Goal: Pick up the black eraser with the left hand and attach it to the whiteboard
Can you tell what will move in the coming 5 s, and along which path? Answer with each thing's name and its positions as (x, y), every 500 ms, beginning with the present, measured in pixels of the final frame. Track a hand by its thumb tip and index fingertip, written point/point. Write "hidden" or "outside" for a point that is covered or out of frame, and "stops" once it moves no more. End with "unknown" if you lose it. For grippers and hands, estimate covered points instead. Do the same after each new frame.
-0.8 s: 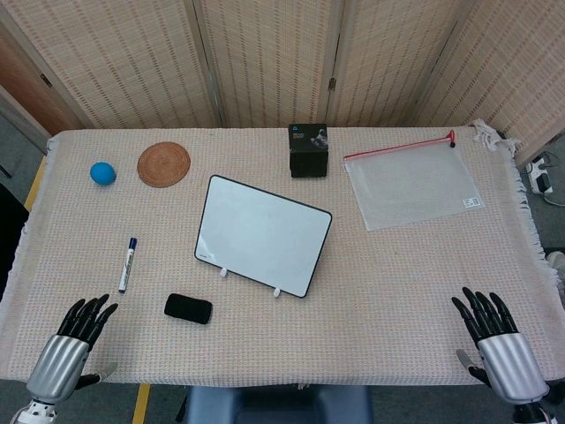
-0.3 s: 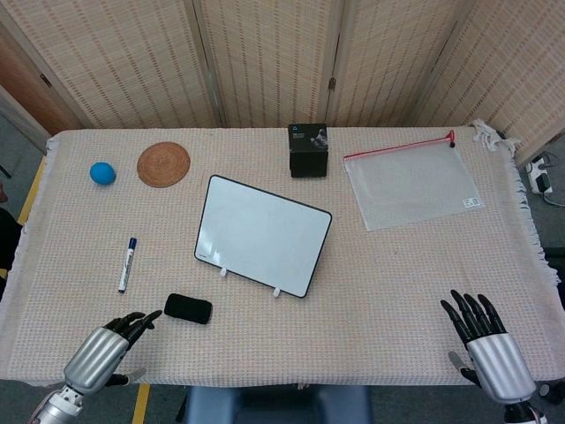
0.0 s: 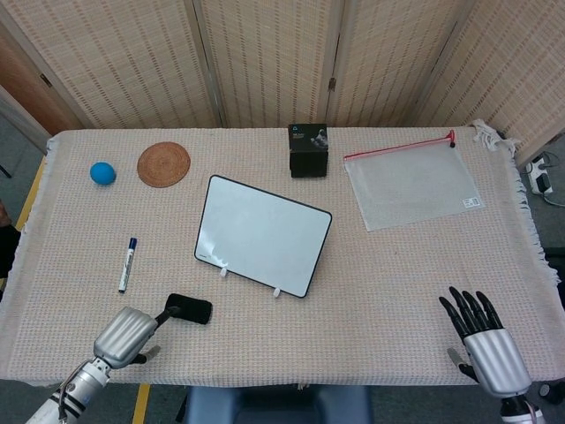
black eraser: (188, 308) (188, 308) (188, 308) (188, 308) (188, 311) (194, 300) (218, 272) (249, 261) (268, 257) (275, 258) (278, 257)
left robot hand: (159, 348)/(179, 309) (178, 322)/(198, 288) (181, 323)/(201, 292) (180, 322)/(199, 294) (182, 320)/(196, 299) (188, 312)/(200, 289) (215, 284)/(222, 261) (245, 276)/(254, 249) (263, 272)/(274, 245) (271, 272)/(281, 245) (276, 273)/(287, 245)
right robot hand: (448, 349)/(440, 298) (449, 341)/(442, 289) (449, 342)/(442, 290) (448, 342)/(441, 290) (448, 341)/(440, 290) (448, 342)/(440, 290) (448, 344)/(441, 291) (452, 344)/(446, 291) (458, 343)/(453, 289) (460, 341)/(457, 287) (463, 342)/(459, 288)

